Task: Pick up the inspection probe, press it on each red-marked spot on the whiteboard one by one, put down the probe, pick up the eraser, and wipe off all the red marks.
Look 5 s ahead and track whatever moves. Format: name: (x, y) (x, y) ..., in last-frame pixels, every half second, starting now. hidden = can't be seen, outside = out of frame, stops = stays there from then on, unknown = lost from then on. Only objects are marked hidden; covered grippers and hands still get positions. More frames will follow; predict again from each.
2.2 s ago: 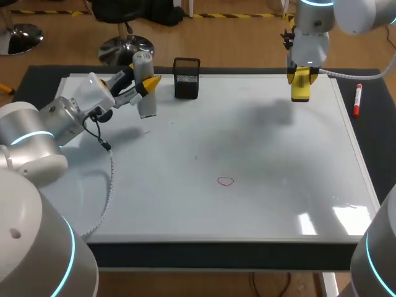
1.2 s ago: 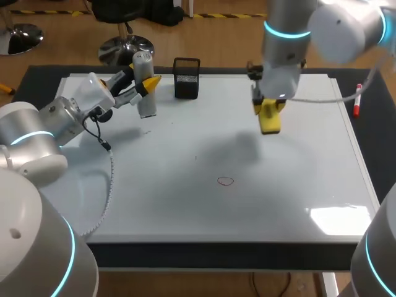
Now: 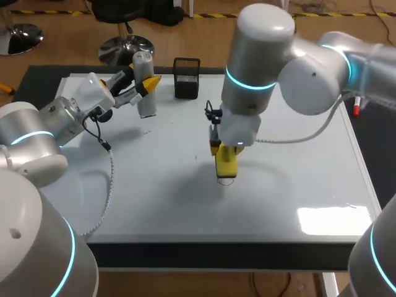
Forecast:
yellow whiteboard eraser: (226, 158) (217, 170) (210, 180) (211, 181) (218, 180) (226, 179) (236, 180) (243, 178) (250, 175) (258, 155) (267, 126)
robot's right gripper: (226, 152) (216, 164) (210, 174) (210, 176) (217, 177) (227, 175) (237, 176) (243, 175) (249, 171) (258, 151) (268, 120)

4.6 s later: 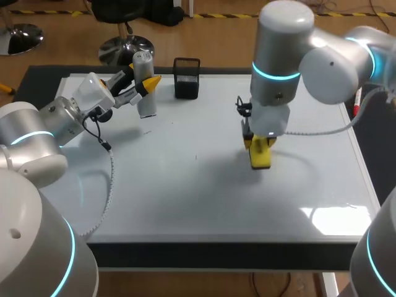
yellow whiteboard eraser: (259, 150) (269, 120) (273, 101) (270, 87) (259, 85) (252, 84) (249, 87) (245, 87) (243, 88) stops
robot's right gripper: (259, 145) (269, 115) (274, 95) (270, 82) (259, 81) (253, 81) (249, 83) (245, 84) stops

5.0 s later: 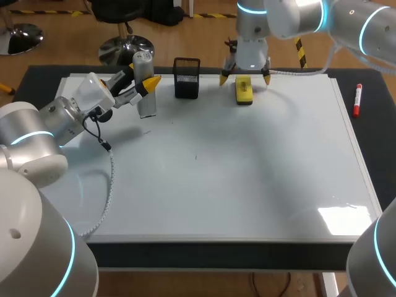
grey cylindrical inspection probe: (145, 84) (145, 84) (145, 84) (145, 84) (145, 84) (145, 84) (145, 84) (145, 84) (152, 75) (168, 52) (180, 41)
robot's left gripper: (149, 69) (149, 69) (149, 69) (149, 69) (149, 69) (149, 69) (149, 69) (149, 69) (156, 61) (174, 37) (187, 26)
robot's right gripper: (245, 85) (254, 81) (270, 66) (289, 53) (314, 44) (332, 38) stops

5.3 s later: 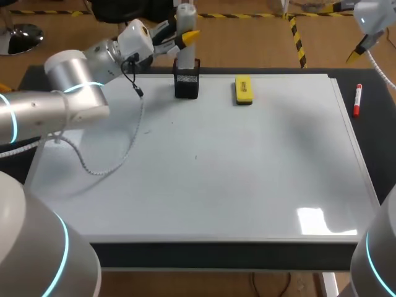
grey cylindrical inspection probe: (186, 37) (188, 39) (189, 45) (190, 50) (191, 55) (191, 55) (191, 55) (190, 57) (188, 61) (187, 64) (188, 66)
robot's left gripper: (191, 23) (193, 25) (194, 30) (197, 39) (196, 41) (196, 42) (196, 43) (196, 44) (194, 48) stops

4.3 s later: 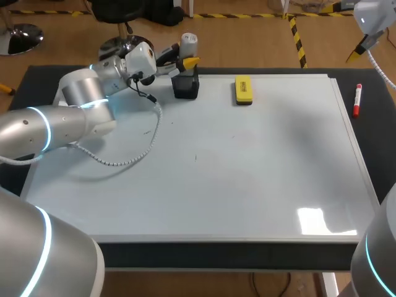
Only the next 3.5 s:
robot's left gripper: (193, 51) (196, 50) (196, 50) (199, 44) (199, 39) (189, 39) (173, 38) (153, 43)

